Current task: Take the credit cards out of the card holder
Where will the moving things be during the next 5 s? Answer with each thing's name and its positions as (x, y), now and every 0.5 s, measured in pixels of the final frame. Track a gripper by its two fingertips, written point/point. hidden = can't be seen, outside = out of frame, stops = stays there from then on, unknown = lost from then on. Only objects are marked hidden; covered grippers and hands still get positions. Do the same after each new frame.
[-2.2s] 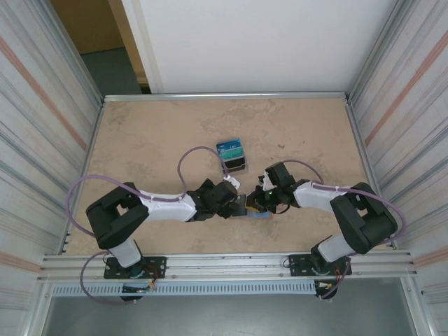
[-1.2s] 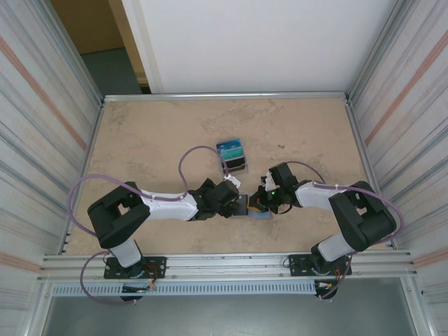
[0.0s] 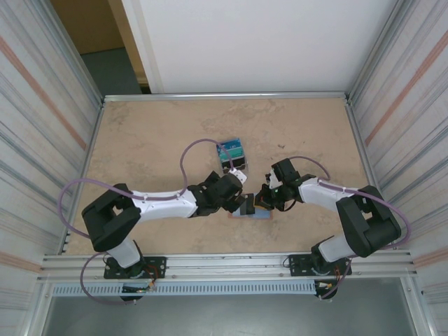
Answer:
black credit card: (247, 204) (247, 204) (247, 203) (248, 202) (254, 197) (259, 192) (256, 178) (249, 167) (242, 157) (237, 156) (235, 163)
robot's left gripper: (221, 178)/(240, 195) (223, 184)/(241, 201) (224, 185)/(241, 202) (224, 185)/(242, 202) (224, 186)/(241, 203) (221, 181)/(241, 196) (213, 167)/(234, 175) (236, 161)/(246, 169) (243, 162)/(243, 162) (233, 157)/(233, 157) (233, 159)/(233, 159)
robot's right gripper: (255, 203)/(255, 203) (255, 203)/(256, 203) (252, 200)/(255, 201) (248, 197)/(251, 199) (251, 199)/(252, 199) (261, 188)/(262, 188) (260, 174)/(260, 174) (252, 163)/(253, 163) (250, 166)/(258, 167) (267, 164)/(290, 169) (275, 166)/(300, 172)

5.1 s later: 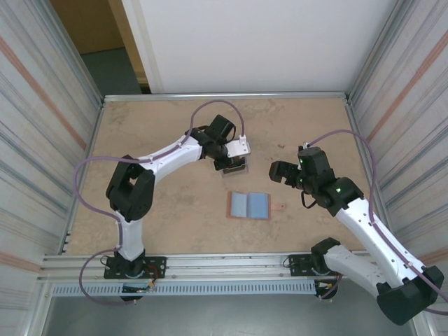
robot's left gripper: (233, 159)/(233, 160) (233, 162)/(234, 164) (227, 151)/(230, 160) (173, 157)/(194, 172) (128, 169)/(155, 171) (133, 162)/(159, 164) (139, 161)/(164, 164) (137, 154)/(161, 156) stops
robot's right gripper: (276, 166)/(300, 172) (276, 166)/(300, 172) (287, 159)/(313, 166) (292, 155)/(320, 160) (300, 153)/(326, 158) (304, 153)/(330, 158) (310, 153)/(335, 160) (315, 153)/(339, 162) (310, 151)/(333, 158) (303, 160)/(325, 164) (297, 153)/(319, 155)

